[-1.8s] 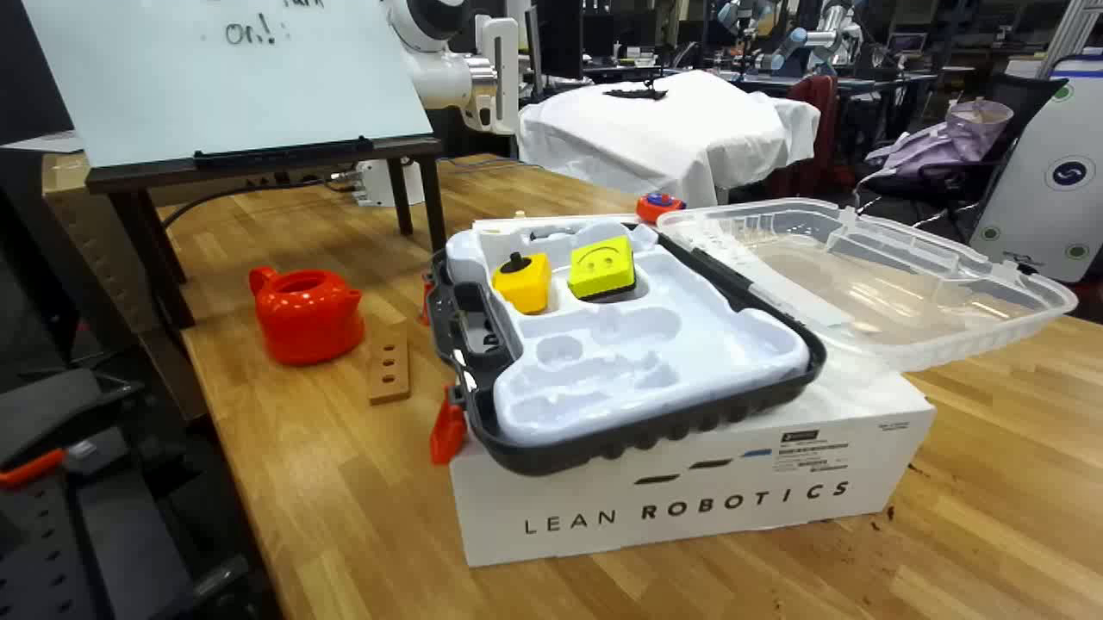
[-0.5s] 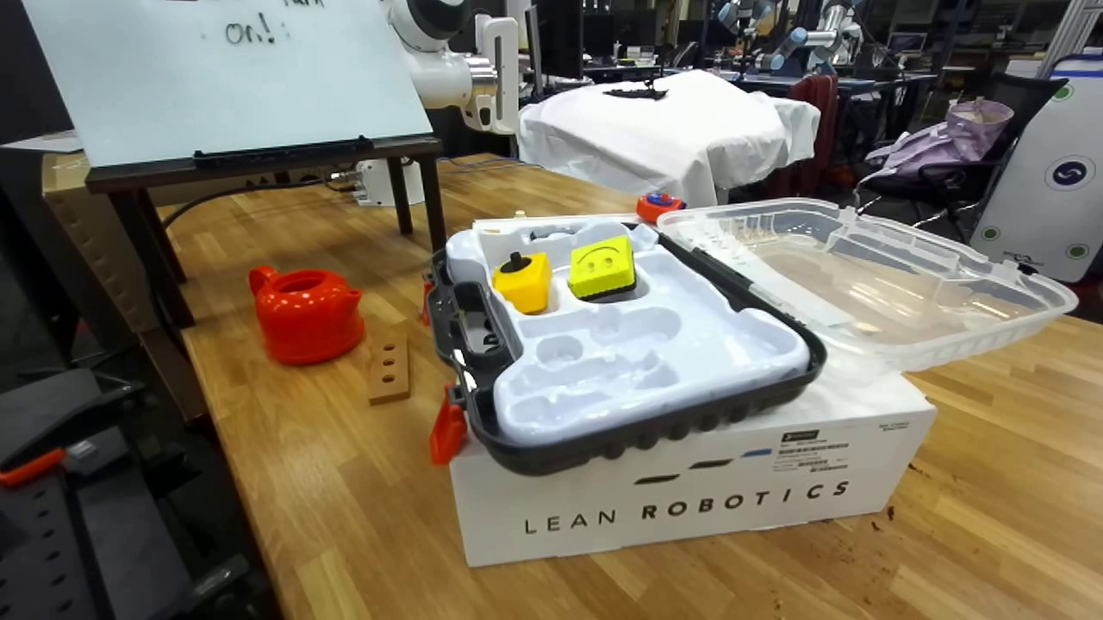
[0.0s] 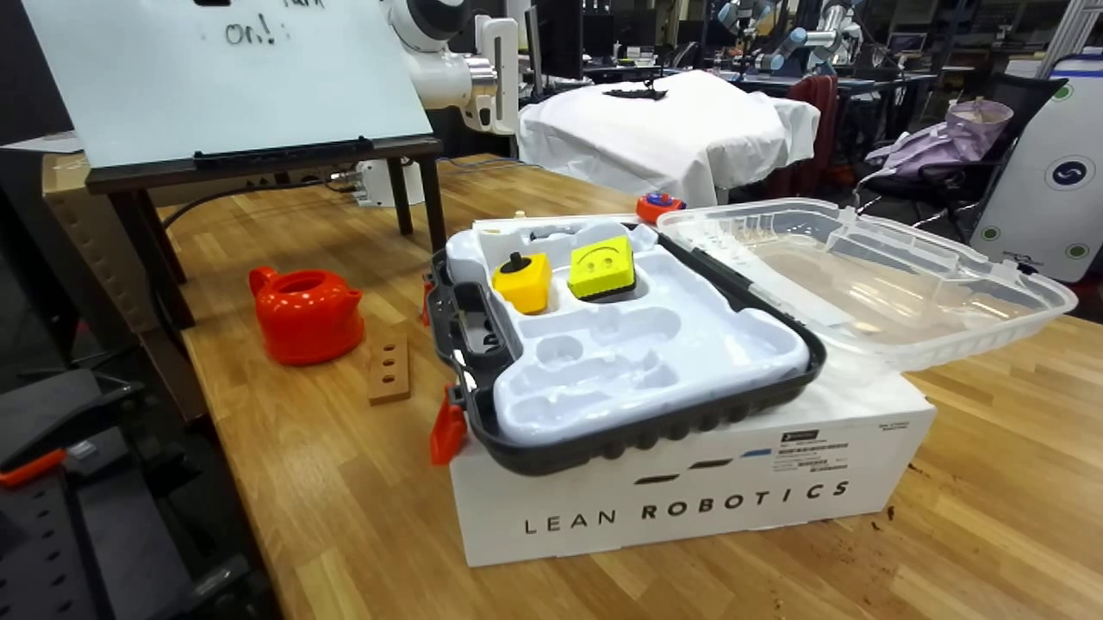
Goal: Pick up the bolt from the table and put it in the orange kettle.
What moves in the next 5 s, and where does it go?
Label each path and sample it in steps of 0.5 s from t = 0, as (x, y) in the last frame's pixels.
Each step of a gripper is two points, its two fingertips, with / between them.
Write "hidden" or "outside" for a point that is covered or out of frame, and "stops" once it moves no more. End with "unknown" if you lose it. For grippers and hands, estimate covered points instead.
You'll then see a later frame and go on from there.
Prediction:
gripper: (218, 0)/outside (299, 79)/(258, 70) (307, 84)/(266, 76) (312, 91)/(274, 82) (364, 153)/(333, 136) (378, 213)/(350, 195) (380, 208)/(352, 190) (407, 233)/(378, 213) (419, 277)/(393, 253) (413, 299)/(390, 271) (412, 310)/(391, 282)

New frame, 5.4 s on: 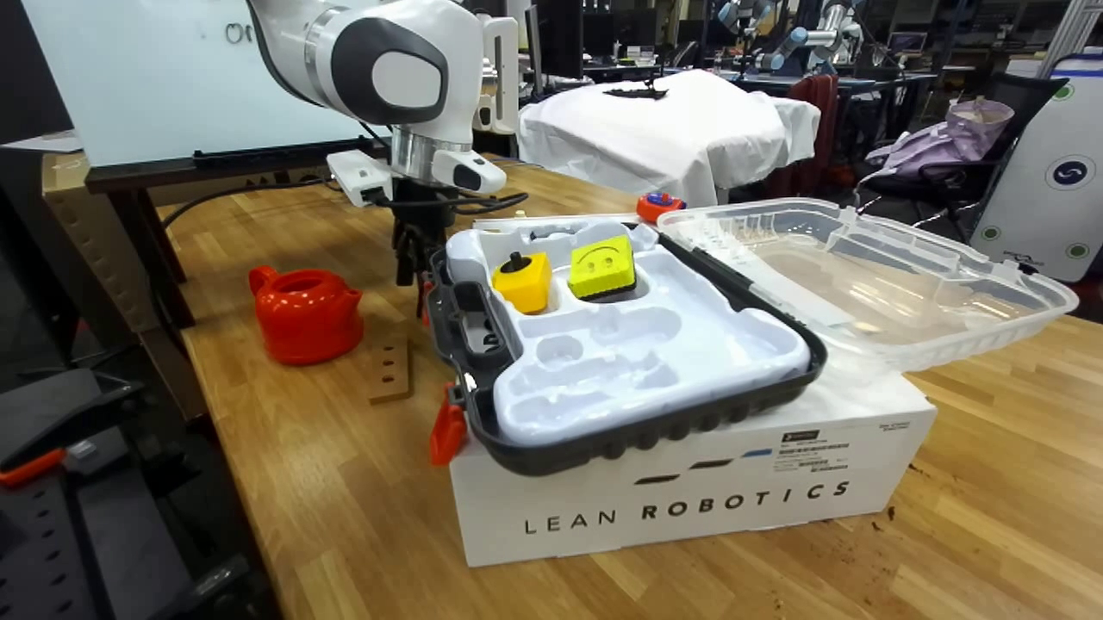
dark bolt: hidden hidden hidden hidden hidden hidden hidden (431, 274) (400, 238) (363, 232) (326, 242)
gripper: (425, 315)/(404, 286) (445, 315)/(423, 287) (446, 316)/(425, 288) (443, 318)/(422, 290) (438, 321)/(417, 293) (434, 320)/(421, 301) (432, 315)/(426, 306) (434, 290)/(428, 282) (404, 238)/(397, 231) (365, 228)/(360, 220) (327, 247)/(323, 238)

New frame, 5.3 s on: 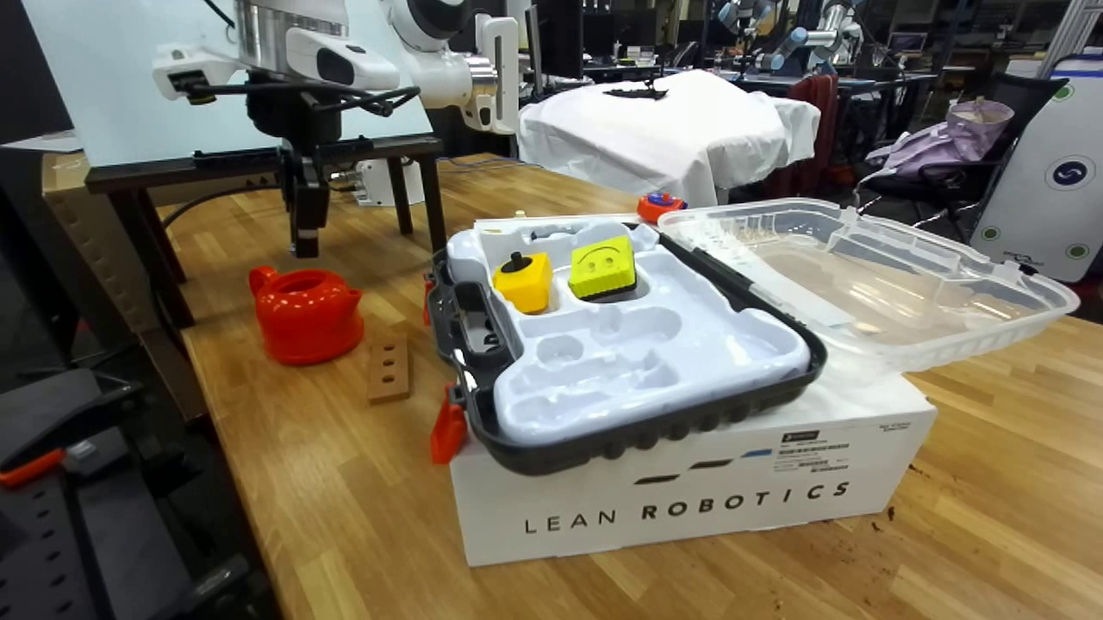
dark bolt: (302, 248) (300, 260) (298, 271) (296, 282) hidden hidden hidden hidden hidden hidden hidden
gripper: (309, 254)/(304, 245) (289, 274)/(283, 265) (295, 283)/(290, 274) (303, 285)/(298, 276) (310, 289)/(302, 274) (315, 285)/(307, 268) (296, 280)/(287, 262) (303, 295)/(294, 277) (316, 288)/(311, 279) (322, 278)/(322, 277) (304, 241)/(304, 241)

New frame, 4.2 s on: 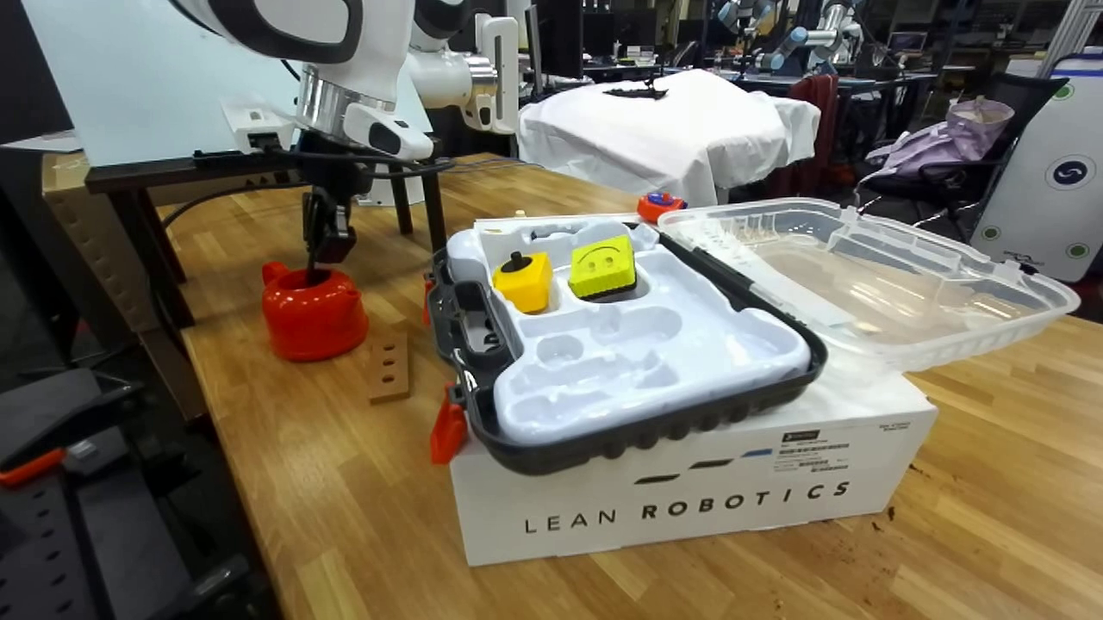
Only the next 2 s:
gripper: (318, 284)/(317, 283) (323, 266)/(323, 266) (278, 230)/(277, 230) (199, 228)/(199, 227) (198, 211)/(200, 197)

